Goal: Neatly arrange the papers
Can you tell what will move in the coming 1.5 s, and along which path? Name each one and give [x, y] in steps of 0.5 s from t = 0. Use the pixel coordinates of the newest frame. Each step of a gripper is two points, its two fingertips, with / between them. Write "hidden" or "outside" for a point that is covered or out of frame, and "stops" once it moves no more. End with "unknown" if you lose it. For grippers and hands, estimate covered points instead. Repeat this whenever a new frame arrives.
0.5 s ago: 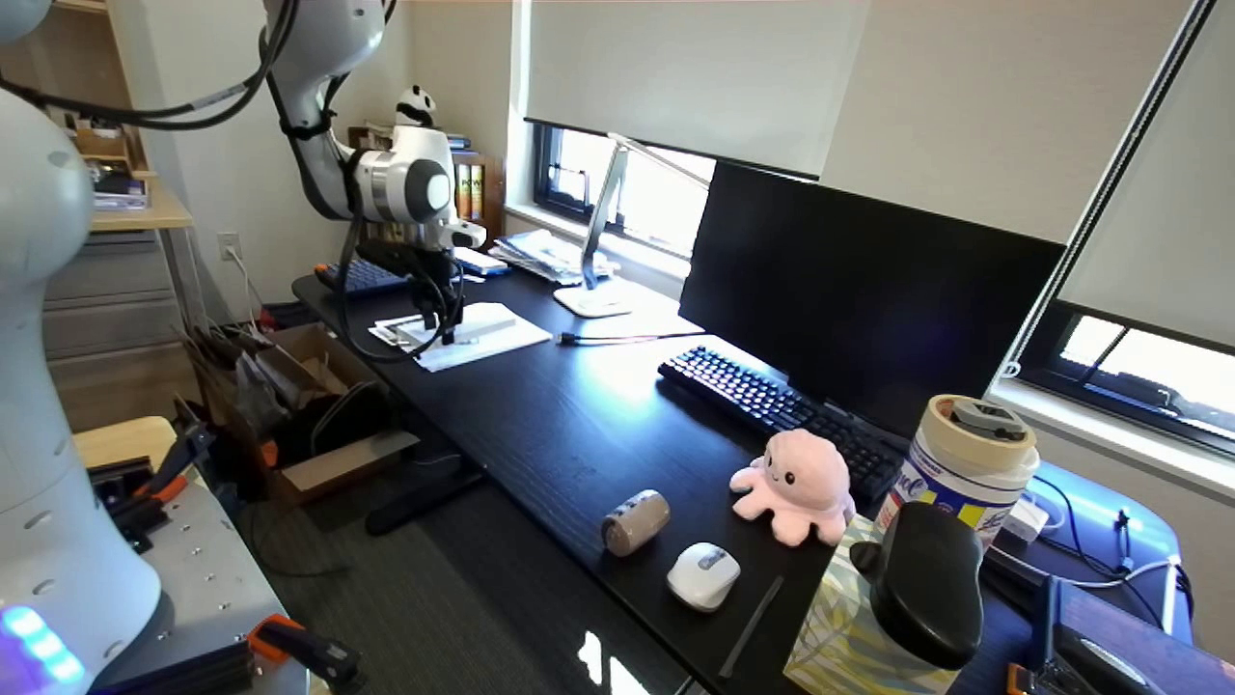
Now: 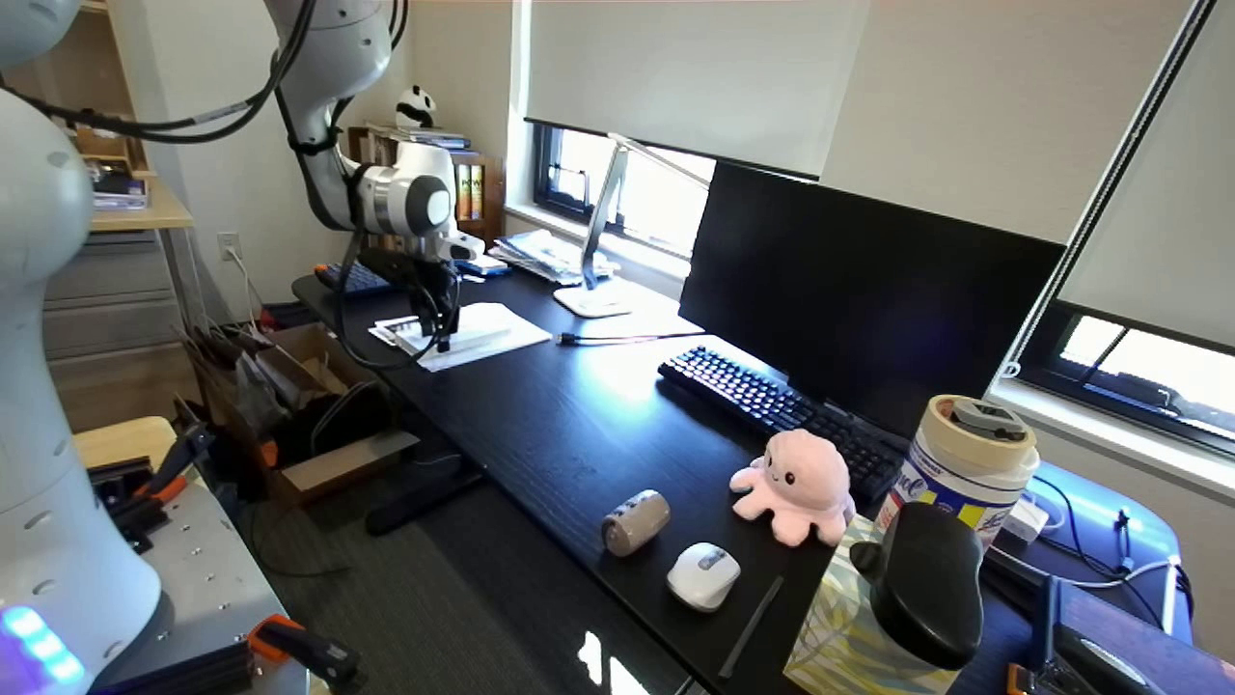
gripper: [444, 351]/[430, 341] [449, 352]/[433, 340] [452, 342]/[428, 327] [435, 284]/[405, 281]

